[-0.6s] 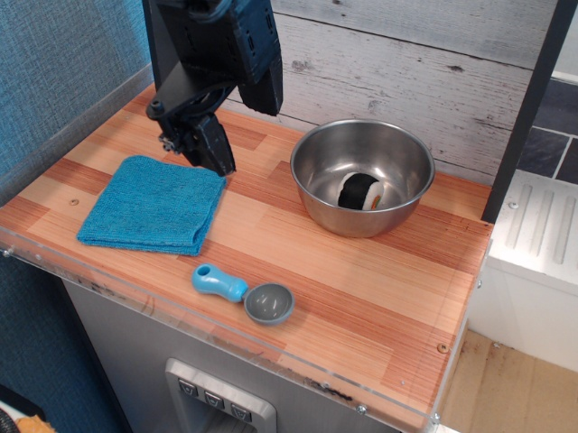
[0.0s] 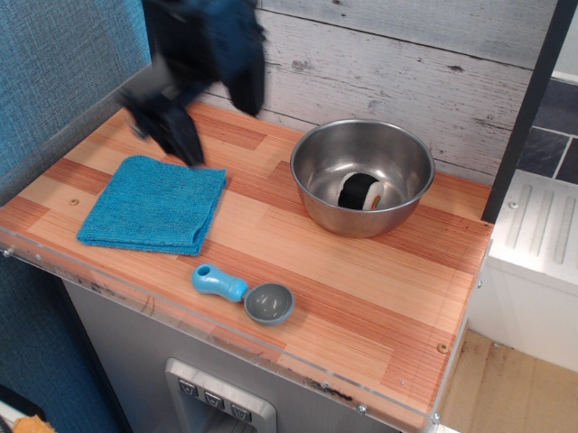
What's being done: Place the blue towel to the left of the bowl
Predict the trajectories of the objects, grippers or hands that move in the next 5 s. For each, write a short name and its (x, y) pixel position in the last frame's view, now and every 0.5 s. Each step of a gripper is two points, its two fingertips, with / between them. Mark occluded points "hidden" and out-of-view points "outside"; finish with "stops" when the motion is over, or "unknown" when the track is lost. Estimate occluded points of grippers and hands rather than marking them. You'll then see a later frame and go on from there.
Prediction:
blue folded towel: (155, 206) (155, 206) (155, 206) (155, 206) (155, 206) (160, 202) (186, 185) (212, 167) (231, 154) (239, 147) (239, 147)
black robot gripper: (197, 165)/(252, 115) (161, 168)/(221, 134) (125, 172)/(191, 154) (89, 175)/(161, 174) (87, 196)/(156, 198) (97, 213)/(163, 214) (127, 195)/(189, 195) (157, 178)/(216, 176) (181, 161)/(238, 159) (194, 146)/(249, 145) (187, 134)/(246, 130)

